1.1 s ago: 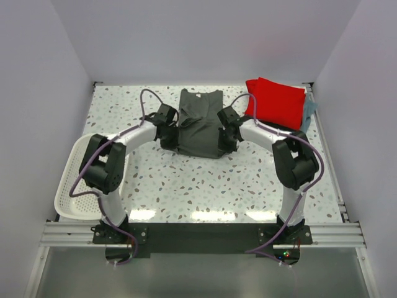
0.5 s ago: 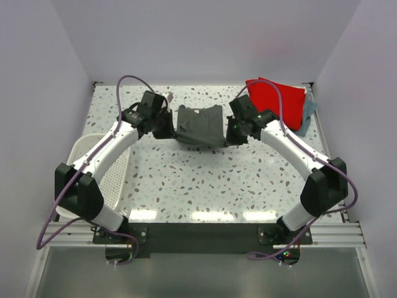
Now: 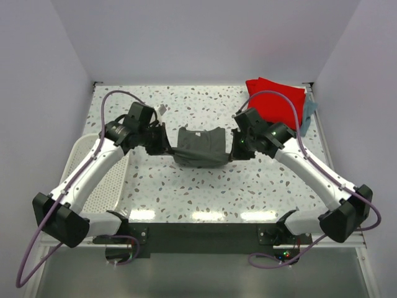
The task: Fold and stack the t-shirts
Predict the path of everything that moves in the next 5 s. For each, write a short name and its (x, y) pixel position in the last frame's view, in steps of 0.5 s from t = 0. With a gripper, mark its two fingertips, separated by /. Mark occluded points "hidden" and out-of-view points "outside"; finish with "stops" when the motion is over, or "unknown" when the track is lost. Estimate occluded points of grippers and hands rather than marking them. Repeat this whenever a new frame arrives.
robot's left gripper: (173, 153)/(173, 153) (181, 153)/(181, 153) (185, 139)/(185, 139) (180, 136)/(180, 136) (173, 130)/(182, 126) (166, 133)/(178, 129) (174, 151)/(186, 147) (179, 153)/(184, 151) (181, 156)/(181, 156) stops
robot's right gripper: (231, 158)/(231, 158) (233, 152)/(233, 152) (231, 130)/(231, 130) (225, 121)/(225, 121) (219, 116)/(228, 118) (218, 113)/(234, 115) (223, 130)/(236, 133) (221, 130)/(233, 133) (220, 136)/(231, 140) (215, 137)/(225, 141) (209, 144)/(211, 145)

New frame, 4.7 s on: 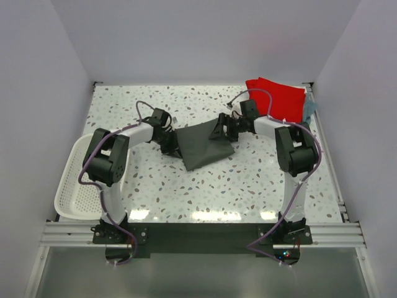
dark grey t-shirt: (205, 144) (203, 145) (213, 130) (230, 110) (250, 93) (263, 86) (266, 95) (272, 100) (275, 101) stops
robot's left gripper: (182, 157)/(182, 157) (182, 157)/(186, 156) (175, 153)/(188, 150) (171, 146)/(184, 143) (168, 147)/(181, 143) (169, 149)/(182, 145) (168, 150)/(181, 146) (167, 148)/(180, 145) (160, 136)/(175, 132) (151, 137)/(171, 134) (141, 143)/(162, 137)
robot's right gripper: (210, 139)/(219, 142) (211, 145)/(211, 145) (221, 124)/(221, 124) (234, 99)/(235, 99) (253, 82)/(253, 82) (269, 73)/(270, 74) (273, 89)/(273, 89) (279, 89)/(299, 92) (279, 103)/(301, 108) (242, 144)/(262, 146) (244, 147)/(265, 148)

